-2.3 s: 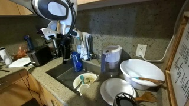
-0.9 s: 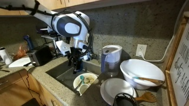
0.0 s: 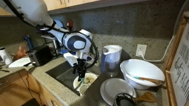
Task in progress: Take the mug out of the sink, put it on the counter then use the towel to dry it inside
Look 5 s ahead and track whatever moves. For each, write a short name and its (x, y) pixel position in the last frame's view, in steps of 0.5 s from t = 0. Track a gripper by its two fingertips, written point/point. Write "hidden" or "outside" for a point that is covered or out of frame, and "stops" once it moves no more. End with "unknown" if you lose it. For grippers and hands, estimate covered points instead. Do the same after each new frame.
white mug with letter S: (84, 90) (84, 90) (84, 90) (84, 90) (84, 90) (84, 90) (84, 90) (84, 90) (85, 90) (85, 86) (86, 79)
gripper: (79, 81)/(74, 74) (81, 83)/(75, 76) (80, 87)/(75, 80) (81, 91)/(76, 84) (82, 93)/(77, 86) (84, 91)/(80, 84) (86, 89)/(81, 83) (86, 88)/(83, 85) (83, 87)/(83, 86) (84, 85)/(83, 84) (84, 75)/(84, 74)

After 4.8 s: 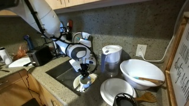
white mug with letter S: (85, 82) (85, 76) (82, 76) (78, 81) (76, 88) (78, 94) (83, 96) (88, 99) (92, 98) stops
gripper: (84, 79)/(83, 79) (84, 70)/(84, 69) (80, 70)/(79, 69) (78, 75)/(78, 74) (76, 81)/(75, 79) (78, 87)/(78, 86) (82, 89)/(82, 87) (88, 92)/(87, 91) (91, 91)/(90, 90) (94, 92)/(91, 86) (92, 87)/(87, 79)

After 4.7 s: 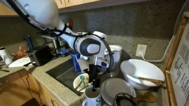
gripper: (94, 91)/(90, 83) (92, 81)/(87, 74) (91, 68)/(85, 63) (89, 66)/(82, 61) (89, 66)/(82, 61) (91, 62)/(83, 59) (90, 59)/(82, 58) (89, 57)/(82, 56) (89, 55)/(81, 55) (88, 55)/(83, 55) (87, 56)/(86, 56)

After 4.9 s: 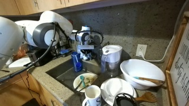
gripper: (87, 56)/(86, 56) (88, 57)/(86, 57) (90, 53)/(84, 54) (91, 54)/(85, 54) (89, 55)/(87, 55) (88, 55)/(88, 55) (87, 54)/(87, 54) (87, 51)/(87, 51) (86, 50)/(86, 50) (86, 50)/(86, 50) (85, 52)/(84, 52)

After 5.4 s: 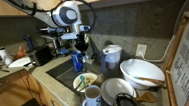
white dish towel: (86, 49) (86, 54) (86, 59) (86, 63) (78, 63) (66, 69) (64, 82) (65, 96) (76, 95) (86, 93) (85, 93)
gripper: (84, 55)/(84, 55) (84, 59)/(83, 59) (84, 60)/(83, 60) (84, 57)/(84, 57) (72, 47)/(72, 47) (56, 48)/(56, 48) (48, 68)/(49, 68) (58, 85)/(58, 85) (76, 84)/(77, 84) (90, 74)/(90, 74) (91, 73)/(91, 73)

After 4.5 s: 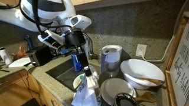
white dish towel: (86, 92) (85, 93) (85, 94) (84, 95) (84, 97) (85, 98) (85, 98) (86, 99) (86, 99) (85, 100) (85, 100)
gripper: (89, 75)/(89, 75) (92, 73)/(92, 73) (89, 76)/(89, 76) (86, 82)/(86, 82) (85, 87)/(85, 87) (86, 94)/(86, 93) (90, 92)/(90, 91) (91, 93)/(91, 92) (89, 95)/(89, 95) (89, 96)/(89, 96) (88, 101)/(88, 101)

